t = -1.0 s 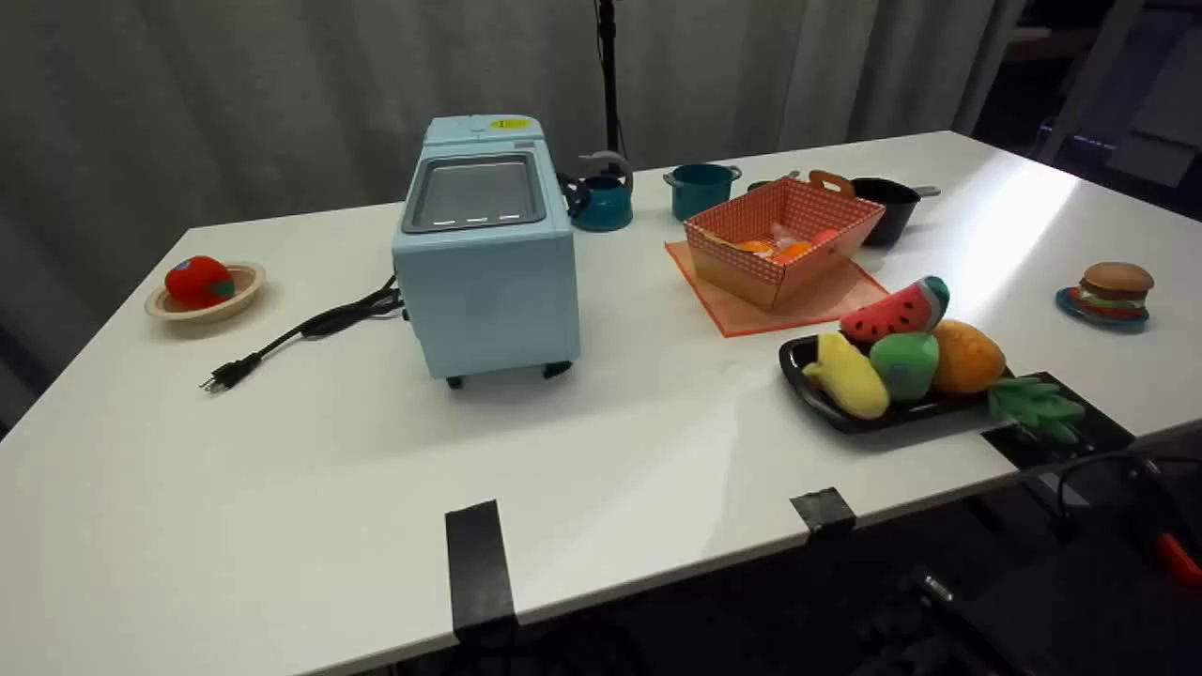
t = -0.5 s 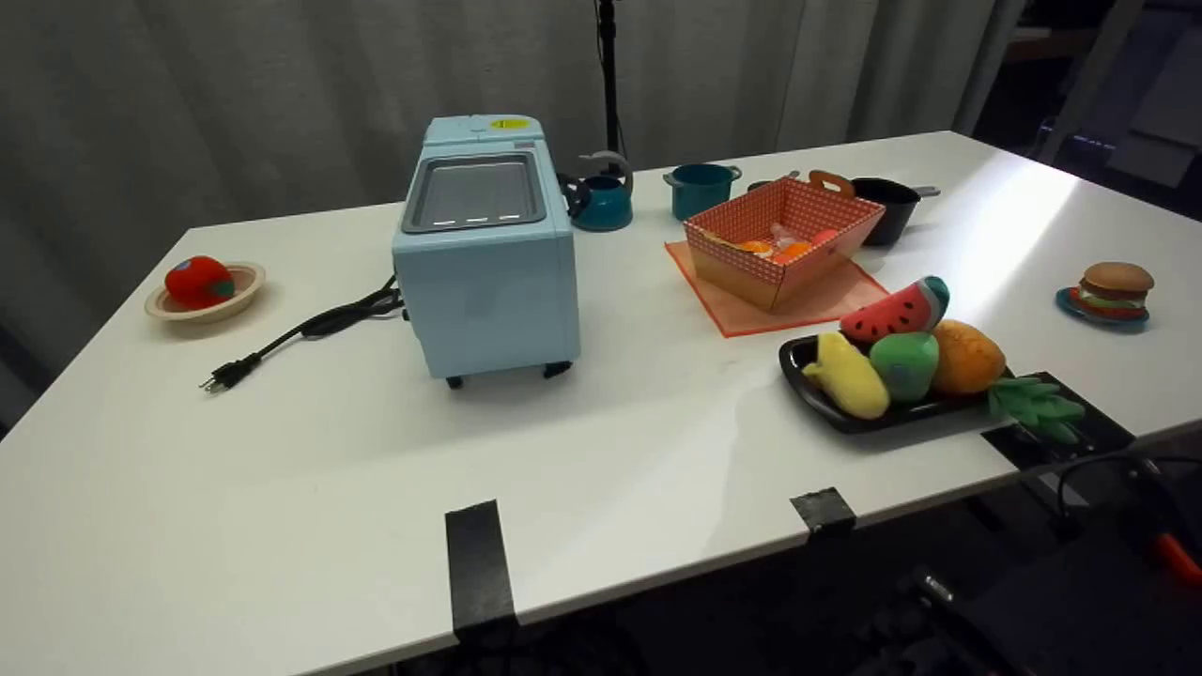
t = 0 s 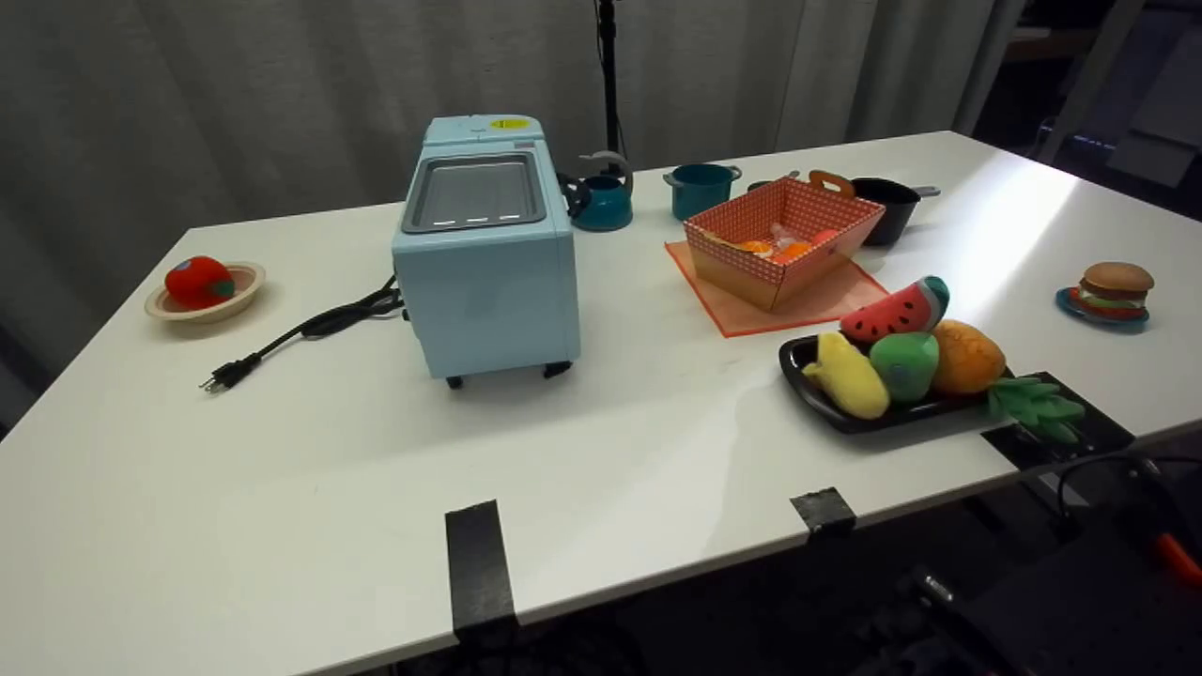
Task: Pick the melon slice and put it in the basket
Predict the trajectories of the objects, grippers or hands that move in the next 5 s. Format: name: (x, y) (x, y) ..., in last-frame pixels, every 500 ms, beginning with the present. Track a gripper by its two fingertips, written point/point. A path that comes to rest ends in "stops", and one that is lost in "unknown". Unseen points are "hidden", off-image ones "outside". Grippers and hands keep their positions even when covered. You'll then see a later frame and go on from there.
plush watermelon slice: (898, 314) (898, 314) (898, 314) (898, 314) (898, 314) (898, 314) (898, 314) (895, 312) (891, 311) (886, 304) (883, 292)
robot gripper: outside outside outside outside (971, 53)/(1016, 60) (963, 158)/(1013, 161) (945, 262)/(994, 254) (926, 300)/(971, 285) (908, 315)/(947, 296) (893, 316)/(927, 296) (896, 298)/(918, 286)

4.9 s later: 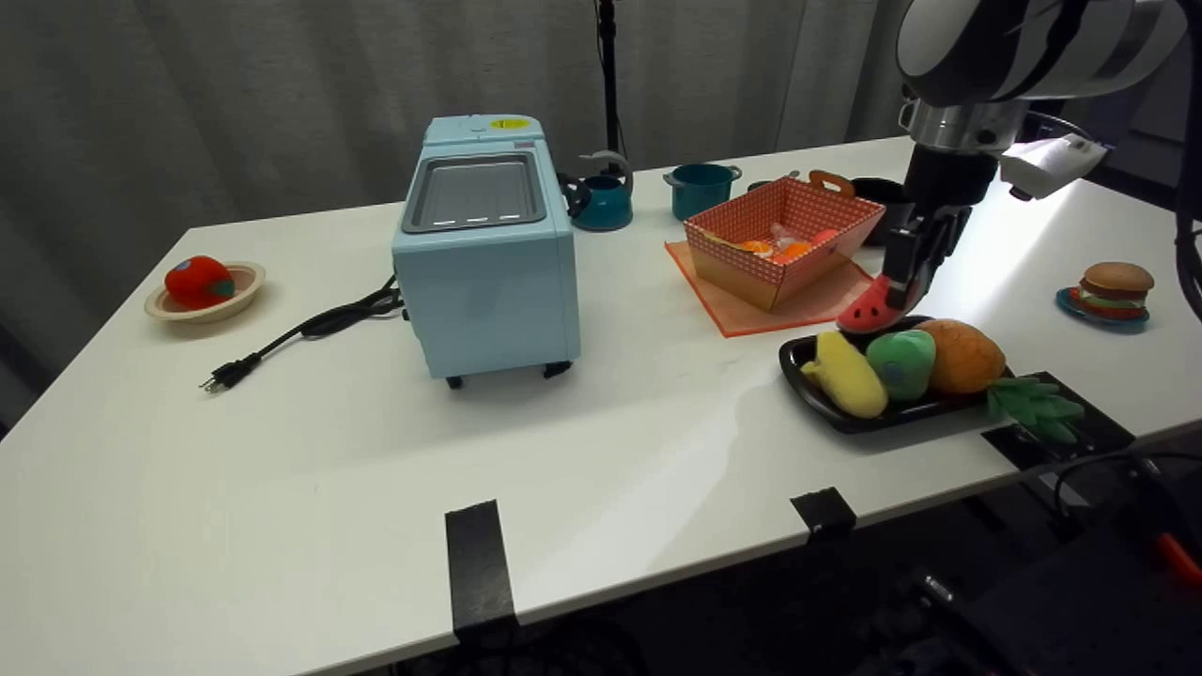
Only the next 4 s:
plush watermelon slice: (885, 299) (880, 272) (853, 193) (831, 154) (818, 158) (809, 174) (802, 193) (795, 211) (794, 212)
robot gripper: (896, 306)/(918, 293) (897, 276)/(915, 266) (870, 196)/(889, 188) (844, 158)/(862, 152) (829, 163)/(846, 156) (816, 157)/(839, 147) (802, 136)/(836, 123) (788, 116)/(832, 99) (785, 108)/(830, 91)

